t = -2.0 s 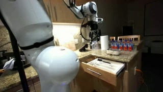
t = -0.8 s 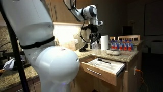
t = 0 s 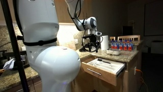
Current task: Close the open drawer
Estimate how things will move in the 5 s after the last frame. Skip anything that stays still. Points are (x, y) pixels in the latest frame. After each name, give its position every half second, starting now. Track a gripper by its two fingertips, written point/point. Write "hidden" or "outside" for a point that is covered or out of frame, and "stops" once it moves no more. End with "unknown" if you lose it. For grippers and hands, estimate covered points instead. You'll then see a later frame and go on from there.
wooden drawer with metal handle: (104, 70) (104, 70) (104, 70) (104, 70) (104, 70) (104, 70) (104, 69) (104, 69) (105, 69) (106, 68) (107, 67)
gripper: (97, 53)/(91, 52) (96, 54)/(90, 54) (93, 62)/(87, 61) (92, 68)/(86, 66) (93, 70)/(88, 68) (94, 71)/(88, 69) (95, 71)/(90, 69) (97, 70)/(92, 69) (98, 69)/(93, 68) (101, 69)/(95, 67) (102, 68)/(97, 67)

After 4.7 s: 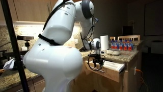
wooden drawer with metal handle: (106, 68) (107, 67) (108, 66) (109, 66) (109, 65) stops
gripper: (101, 69)/(96, 67) (103, 68)/(97, 66) (104, 67)/(99, 65) (105, 66)/(100, 65) (106, 65)/(101, 64) (107, 64)/(102, 63) (108, 63)/(103, 63) (107, 63)/(102, 62) (103, 59)/(99, 59) (99, 62)/(95, 61) (100, 67)/(98, 64)

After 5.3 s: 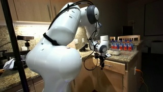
gripper: (102, 69)/(101, 66) (101, 70)/(101, 66) (101, 73)/(102, 69) (102, 74)/(103, 70) (102, 73)/(103, 69) (103, 72)/(104, 68) (105, 69)/(106, 65) (104, 69)/(105, 65) (100, 72)/(100, 68) (100, 74)/(98, 71) (102, 75)/(97, 73)

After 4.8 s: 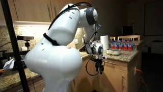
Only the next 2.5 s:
gripper: (101, 74)/(97, 71) (103, 76)/(97, 75) (103, 77)/(95, 75) (100, 72)/(93, 70) (97, 70)/(90, 68) (97, 70)/(90, 68)

